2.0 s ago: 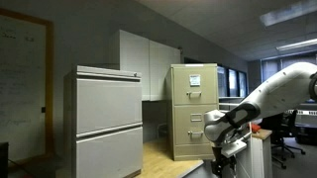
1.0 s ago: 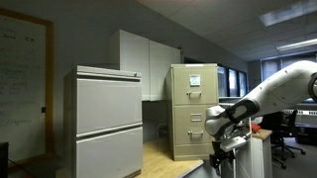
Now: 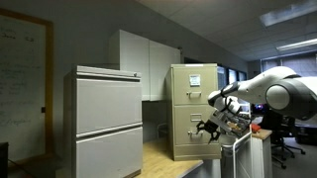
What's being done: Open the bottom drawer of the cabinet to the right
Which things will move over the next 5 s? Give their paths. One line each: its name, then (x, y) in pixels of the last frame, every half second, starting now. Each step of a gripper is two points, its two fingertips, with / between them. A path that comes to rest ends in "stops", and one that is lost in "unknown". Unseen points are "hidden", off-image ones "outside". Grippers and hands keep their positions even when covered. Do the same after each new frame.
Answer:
beige filing cabinet drawer: (197, 125) (197, 125) (197, 125) (197, 125) (197, 125) (197, 125) (197, 125) (197, 125) (198, 126) (200, 128) (202, 130)
gripper: (208, 143)/(197, 136) (206, 139)/(198, 130) (204, 139)/(196, 130) (202, 142)/(195, 134) (199, 137)/(196, 135) (199, 137)/(196, 135) (200, 137)/(196, 135) (200, 137)/(197, 135) (202, 138)/(198, 136) (203, 141)/(200, 138) (206, 145)/(202, 142)

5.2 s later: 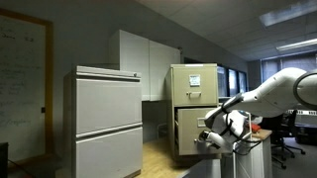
beige filing cabinet drawer: (203, 132) (206, 134) (208, 137) (210, 138) (210, 139) (212, 141) (214, 143) (215, 144) stops
gripper: (208, 146)/(203, 144) (211, 152)/(206, 148) (214, 157)/(210, 153) (215, 160)/(210, 155) (220, 161)/(210, 153) (226, 162)/(212, 153) (234, 167)/(217, 158) (235, 170)/(218, 158) (237, 170)/(220, 157) (237, 170)/(220, 157) (235, 166)/(217, 155)

